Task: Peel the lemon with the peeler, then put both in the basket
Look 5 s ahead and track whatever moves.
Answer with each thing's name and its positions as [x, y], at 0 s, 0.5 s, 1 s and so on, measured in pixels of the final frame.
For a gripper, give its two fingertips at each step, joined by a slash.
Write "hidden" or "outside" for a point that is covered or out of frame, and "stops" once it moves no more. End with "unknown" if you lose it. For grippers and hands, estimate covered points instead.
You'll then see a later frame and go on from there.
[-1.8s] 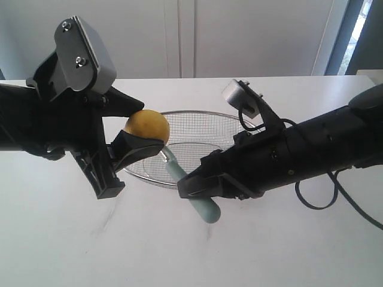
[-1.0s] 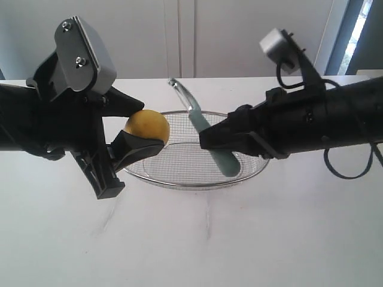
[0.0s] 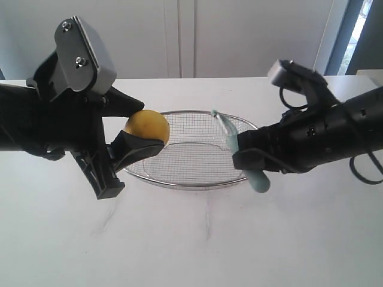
teal peeler: [241, 152] [186, 181] [181, 178] [188, 167] [209, 135] [210, 147] [211, 160] [177, 179] [183, 169] [206, 125] [228, 101]
robot's right gripper: [230, 166]/[243, 167] [179, 192]/[190, 195] [171, 186]/[182, 189] [180, 177]/[190, 181] [214, 125]/[223, 131] [248, 110]/[258, 115] [204, 169]/[214, 174] [168, 184]/[177, 189] [175, 174]/[184, 179] [200, 130]/[208, 136] [218, 120]/[228, 125]

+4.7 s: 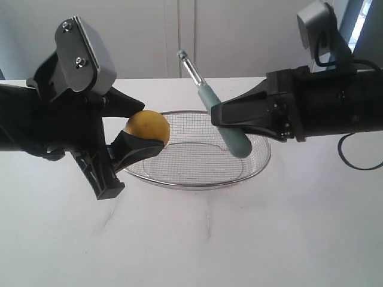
yellow lemon: [147, 130] [148, 132] [149, 135] [150, 136] [150, 136] [150, 136] [151, 136] [151, 136] [151, 136] [150, 134] [152, 107]
teal peeler: [215, 108] [236, 97] [256, 87] [244, 105] [237, 130] [227, 124] [220, 135] [217, 144] [214, 151] [212, 155] [212, 155]
robot's left gripper: [140, 110]/[162, 147] [141, 113]/[163, 150] [143, 116]/[164, 154] [143, 116]/[164, 154] [143, 116]/[164, 154] [143, 116]/[165, 154] [143, 116]/[165, 155] [144, 117]/[165, 155] [144, 117]/[165, 155] [143, 119]/[166, 154] [120, 81]/[153, 105]
robot's right gripper: [209, 116]/[217, 122] [224, 119]/[233, 121] [254, 103]/[267, 100] [241, 122]/[252, 116] [239, 147]/[250, 140] [222, 139]/[232, 133] [220, 150]/[229, 143] [220, 155]/[229, 148] [213, 156]/[235, 140] [254, 82]/[254, 82] [262, 80]/[262, 80]

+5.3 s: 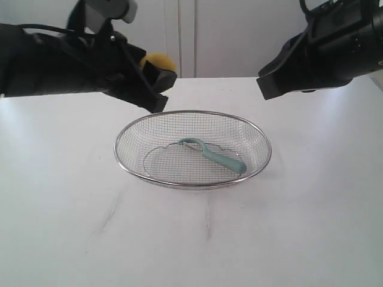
yellow lemon: [158, 70] [163, 118] [165, 132] [165, 145] [164, 153] stops
robot's left gripper: [147, 62]/[180, 80] [155, 115]/[181, 115] [158, 128]/[181, 137] [160, 134]/[179, 149] [159, 139]/[180, 157] [158, 96]/[179, 110] [88, 125]/[89, 126] [23, 129]/[25, 130] [4, 122]/[6, 124] outside outside
robot's right gripper: [263, 80]/[263, 80] [298, 77]/[298, 77] stops

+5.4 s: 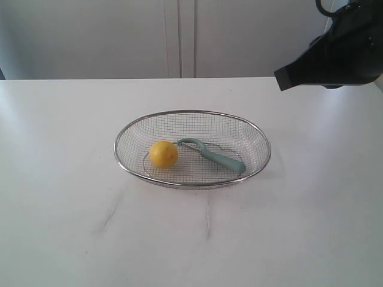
robot's right gripper: [297, 77]/[297, 77] [297, 77]/[297, 77] [297, 77]/[297, 77] [297, 77]/[297, 77] [297, 77]/[297, 77] [297, 77]/[297, 77] [297, 76]/[297, 76] [337, 86]/[337, 86] outside outside outside

